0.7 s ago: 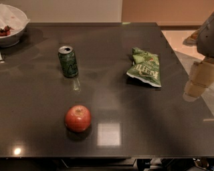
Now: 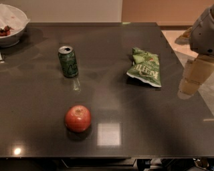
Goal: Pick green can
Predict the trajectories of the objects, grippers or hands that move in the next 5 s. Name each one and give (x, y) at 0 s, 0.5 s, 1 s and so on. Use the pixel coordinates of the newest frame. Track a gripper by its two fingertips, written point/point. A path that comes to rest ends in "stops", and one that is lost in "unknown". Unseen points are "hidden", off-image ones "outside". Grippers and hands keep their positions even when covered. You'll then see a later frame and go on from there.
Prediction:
robot gripper: (183, 97)/(176, 41) (160, 91)/(153, 40) (136, 85)/(132, 39) (116, 79)/(117, 37) (100, 75)/(105, 36) (87, 72)/(94, 36) (74, 70)/(84, 37) (69, 69)/(79, 37) (65, 69)/(75, 38) (62, 70)/(72, 41) (62, 66)/(68, 47)

